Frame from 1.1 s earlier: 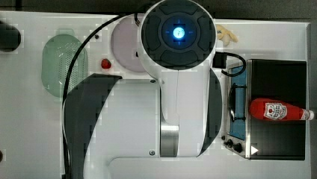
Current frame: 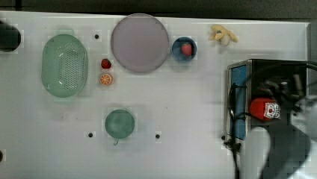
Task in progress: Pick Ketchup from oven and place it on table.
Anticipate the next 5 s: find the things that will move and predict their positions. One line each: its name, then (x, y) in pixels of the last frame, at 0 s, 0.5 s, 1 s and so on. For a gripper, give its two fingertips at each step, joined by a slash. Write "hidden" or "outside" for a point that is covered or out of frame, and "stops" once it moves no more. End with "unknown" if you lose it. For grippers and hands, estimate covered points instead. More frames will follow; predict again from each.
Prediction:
red ketchup bottle: (279, 110) (279, 110) (280, 109) (282, 105) (260, 84) (193, 73) (142, 71) (166, 87) (183, 97) (184, 97) hidden
gripper: (276, 121)/(266, 89) (300, 122)/(298, 93) (280, 121)/(279, 95) (276, 116)/(276, 97) (262, 100)/(258, 80) (165, 66)/(152, 50) (149, 98)/(137, 87) (173, 102)/(164, 91) (180, 105)/(168, 89) (169, 94)/(154, 73) (192, 92)/(171, 59)

